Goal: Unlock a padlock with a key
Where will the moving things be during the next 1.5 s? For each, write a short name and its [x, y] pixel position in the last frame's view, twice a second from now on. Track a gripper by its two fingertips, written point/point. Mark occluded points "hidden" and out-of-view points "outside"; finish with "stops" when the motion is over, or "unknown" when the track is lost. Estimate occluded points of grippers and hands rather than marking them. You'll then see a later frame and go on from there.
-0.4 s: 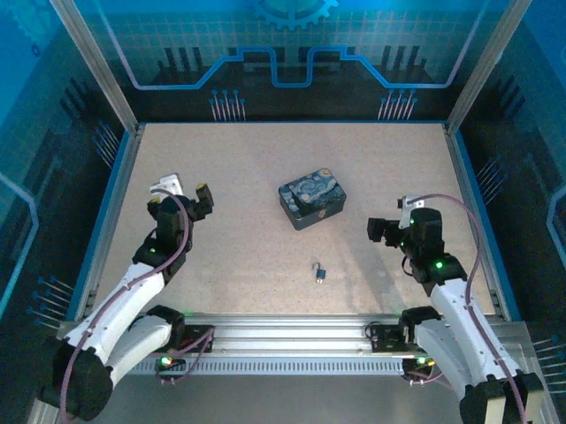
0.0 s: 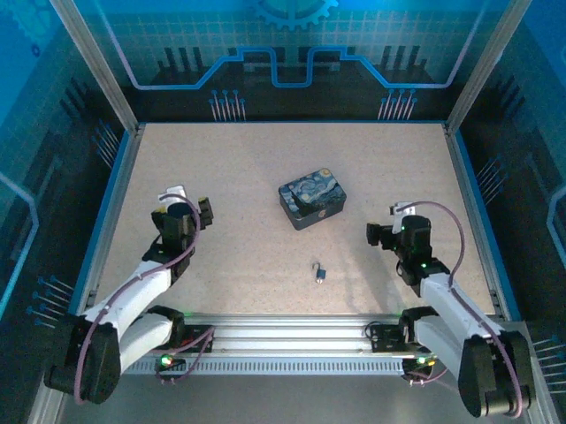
robot's left gripper: [163, 208]/[195, 200] [177, 206]/[208, 202] [184, 200]/[215, 200] [178, 196]/[208, 194]
robot's right gripper: [378, 222]/[410, 224] [374, 206]/[405, 205] [369, 195]/[399, 194] [368, 196]/[398, 194]

